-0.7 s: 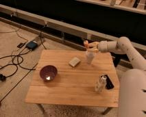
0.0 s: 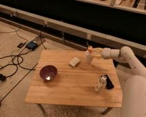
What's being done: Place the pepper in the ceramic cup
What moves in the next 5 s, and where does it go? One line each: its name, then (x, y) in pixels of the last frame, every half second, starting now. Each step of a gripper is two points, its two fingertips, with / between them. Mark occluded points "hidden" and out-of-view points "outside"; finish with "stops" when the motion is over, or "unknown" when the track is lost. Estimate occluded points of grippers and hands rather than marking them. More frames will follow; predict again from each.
orange-red pepper: (90, 50) (91, 49) (92, 49) (90, 49) (89, 51) (88, 54) (88, 54) (88, 54) (88, 53) (88, 53) (88, 52)
robot's right gripper: (90, 54)/(90, 55) (91, 53)/(91, 54) (92, 53)/(91, 54) (90, 49)/(88, 58) (90, 48)/(87, 60) (90, 48)/(87, 60) (90, 48)/(87, 60) (90, 48)/(87, 60) (89, 47)/(86, 59) stops

